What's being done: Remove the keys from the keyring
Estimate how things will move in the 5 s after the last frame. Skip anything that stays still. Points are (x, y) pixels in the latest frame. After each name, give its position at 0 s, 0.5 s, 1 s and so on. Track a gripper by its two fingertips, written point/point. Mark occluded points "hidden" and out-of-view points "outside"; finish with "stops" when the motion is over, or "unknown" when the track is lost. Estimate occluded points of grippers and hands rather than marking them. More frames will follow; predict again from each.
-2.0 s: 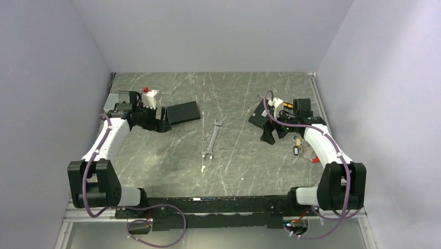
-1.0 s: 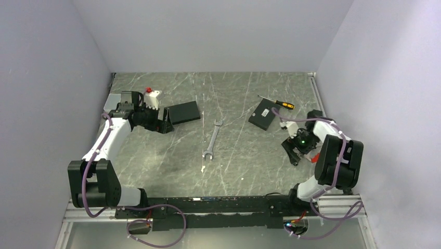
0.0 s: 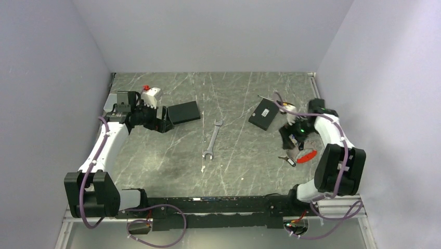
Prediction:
red-handled metal keyring with tagged keys: (302, 151) (296, 153) (282, 156) (271, 158) (271, 158) (271, 157) (266, 156) stops
robot's left gripper: (159, 121)/(174, 126) (160, 120)/(174, 126) (160, 120)/(174, 126) (160, 119)/(175, 125) (165, 122)/(179, 129) (177, 122)/(188, 132) (180, 123)/(186, 140) (223, 146)/(215, 166) (246, 153)/(241, 161) (255, 149)/(252, 153) (253, 153)/(253, 153)
robot's right gripper: (282, 148)/(293, 138) (291, 170)/(301, 160) (258, 167)/(262, 156) (273, 170)/(278, 159) (269, 170)/(272, 159) (265, 164)/(266, 160) (256, 159)/(257, 157) (265, 152)/(268, 148) (277, 154)/(281, 151) (277, 158)/(280, 155) (273, 157)/(279, 151)

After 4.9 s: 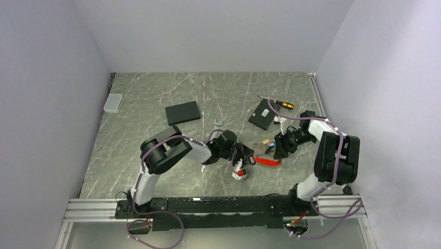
red-handled metal keyring with tagged keys: (265, 153) (263, 147) (253, 147) (252, 147) (249, 147) (247, 137) (239, 117) (240, 126) (242, 124) (239, 124) (235, 130)
robot's left gripper: (253, 153)/(253, 153) (255, 146)/(255, 146) (241, 148)/(241, 148) (238, 148)/(238, 148) (238, 148)/(238, 148) (226, 127)/(229, 142) (185, 101)/(196, 112) (198, 94)/(206, 104) (189, 99)/(197, 109) (199, 107)/(206, 114) (212, 112)/(217, 120)
robot's right gripper: (274, 157)/(279, 153) (279, 138)/(288, 125) (270, 154)/(274, 139) (262, 155)/(264, 140) (253, 151)/(254, 141) (251, 136)/(251, 135) (240, 114)/(240, 114) (243, 121)/(243, 121) (245, 119)/(245, 118) (241, 118)/(242, 118) (236, 127)/(236, 127)

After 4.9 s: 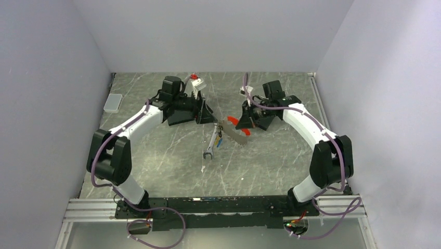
robot's left gripper: (212, 112)/(217, 120) (215, 114)/(223, 123) (200, 114)/(205, 117) (210, 125)/(213, 132) (216, 128)/(217, 131) (211, 127)/(211, 127) (214, 133)/(214, 133) (212, 131)/(212, 131) (213, 129)/(215, 139) (217, 124)/(218, 138) (222, 132)/(221, 141)

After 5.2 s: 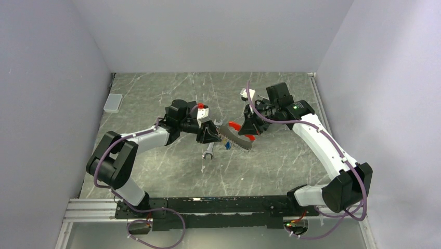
red-handled metal keyring with tagged keys: (237, 136) (237, 136) (238, 135) (238, 137) (238, 142) (237, 151) (221, 149) (231, 148) (227, 141) (228, 134) (226, 133)
robot's left gripper: (222, 134)/(221, 140) (222, 135)/(222, 139) (220, 138)/(220, 138) (217, 130)/(217, 130) (218, 131)/(218, 131) (218, 139)/(218, 139) (219, 142)/(219, 142) (221, 137)/(221, 137) (223, 134)/(223, 134) stops
robot's right gripper: (239, 132)/(239, 132) (239, 132)/(239, 132) (240, 132)/(240, 131) (243, 135)/(244, 135) (241, 140)/(243, 134) (240, 142)/(243, 131) (239, 139)/(244, 126) (240, 133)/(245, 123) (238, 131)/(241, 125) (234, 130)/(236, 125) (228, 131)/(229, 127)

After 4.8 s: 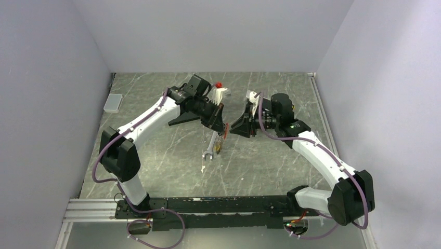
red-handled metal keyring with tagged keys: (223, 135) (229, 134) (230, 139) (227, 145) (226, 146) (227, 147) (231, 143) (229, 144) (227, 140) stops

